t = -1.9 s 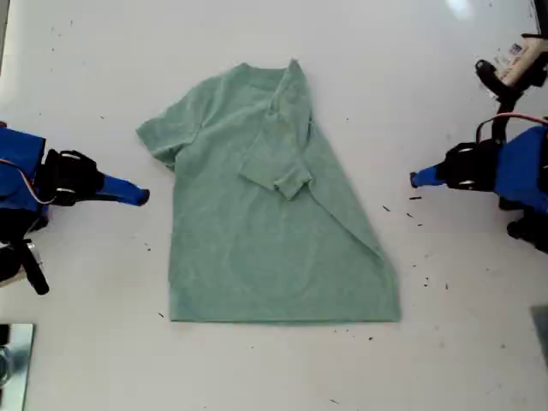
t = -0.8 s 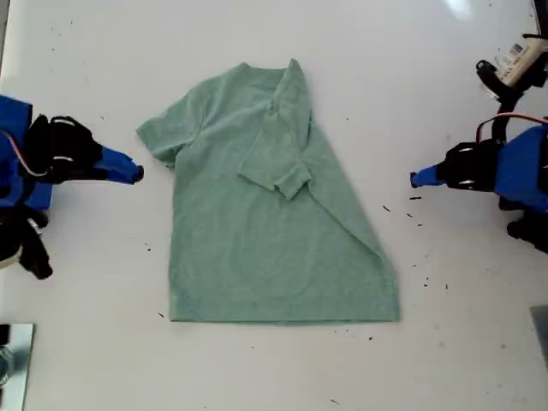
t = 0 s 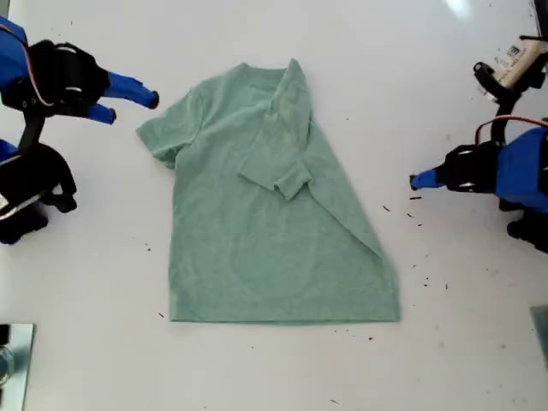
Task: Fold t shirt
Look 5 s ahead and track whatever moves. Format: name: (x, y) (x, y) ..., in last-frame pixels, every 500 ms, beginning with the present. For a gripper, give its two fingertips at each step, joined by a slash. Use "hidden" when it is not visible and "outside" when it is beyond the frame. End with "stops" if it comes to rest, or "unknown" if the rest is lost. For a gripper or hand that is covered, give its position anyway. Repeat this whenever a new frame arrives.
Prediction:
green t-shirt: (265, 211) (265, 211) (261, 211) (263, 211) (267, 210) (271, 215) (275, 219) stops
robot's left gripper: (128, 117)/(154, 108) (143, 140)/(167, 133) (151, 139)/(154, 138) (176, 99)/(176, 99) (201, 82)/(201, 82) (290, 145)/(291, 145) (251, 73)/(265, 72) (144, 166)/(144, 166) (147, 185)/(147, 185) stops
robot's right gripper: (421, 184)/(419, 184) (420, 187)/(418, 186) (420, 188)/(418, 188) (420, 188)/(418, 188) (420, 188)/(418, 188) (420, 188)/(418, 188) (420, 188)/(418, 188) (418, 187)/(415, 187) (440, 184)/(437, 185) (414, 225)/(380, 247) (410, 258)/(379, 270)

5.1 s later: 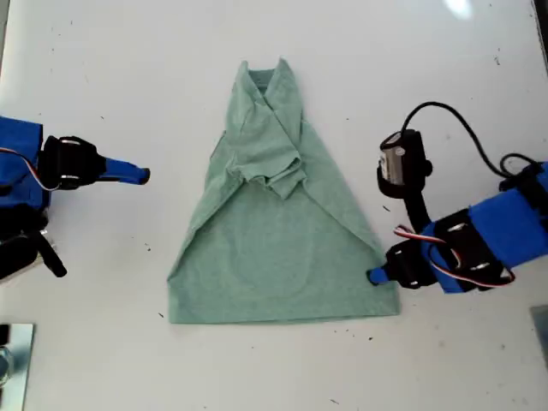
green t-shirt: (277, 222) (288, 224) (296, 223) (294, 222) (288, 221) (282, 219) stops
robot's left gripper: (147, 183)/(147, 183) (147, 183)/(147, 183) (147, 184)/(147, 184) (147, 184)/(147, 184) (147, 184)/(147, 184) (147, 184)/(147, 184) (140, 196)/(140, 196) (120, 240)/(120, 240) (140, 262)/(140, 262) (168, 288)/(188, 289) (202, 305)/(216, 309)
robot's right gripper: (408, 261)/(380, 271) (404, 264)/(403, 265) (403, 245)/(403, 245) (321, 258)/(320, 259) (305, 259)/(287, 276) (400, 190)/(399, 190) (414, 181)/(412, 182) stops

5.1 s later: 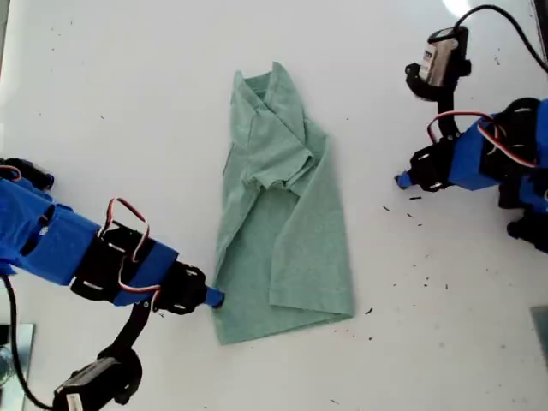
green t-shirt: (281, 219) (272, 218) (258, 215) (266, 208) (267, 206) (267, 206) (267, 206) (267, 206) (267, 206) (268, 209) (272, 202)
robot's left gripper: (206, 305)/(218, 310) (209, 300)/(209, 300) (196, 277)/(196, 278) (281, 275)/(285, 278) (250, 251)/(265, 263) (160, 210)/(166, 210) (159, 226)/(159, 226) (207, 285)/(219, 290) (225, 292)/(248, 303) (248, 300)/(250, 302) (254, 301)/(255, 301)
robot's right gripper: (413, 179)/(411, 180) (413, 179)/(411, 180) (413, 179)/(411, 179) (413, 179)/(411, 179) (413, 179)/(411, 179) (413, 178)/(411, 179) (399, 187)/(397, 188) (336, 255)/(321, 271) (316, 273)/(284, 295) (303, 294)/(284, 304) (292, 299)/(290, 301)

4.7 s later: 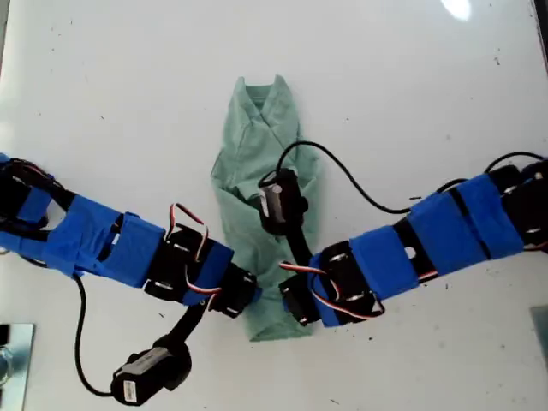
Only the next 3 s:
green t-shirt: (269, 210) (274, 198) (279, 185) (284, 175) (291, 182) stops
robot's left gripper: (252, 301)/(253, 302) (256, 305)/(257, 306) (259, 290)/(260, 291) (270, 137)/(292, 138) (210, 93)/(233, 88) (142, 154)/(143, 153) (149, 186)/(153, 184)
robot's right gripper: (299, 296)/(295, 299) (290, 307)/(288, 309) (300, 280)/(298, 282) (339, 94)/(313, 93) (436, 77)/(414, 70) (426, 155)/(413, 153) (428, 168)/(422, 167)

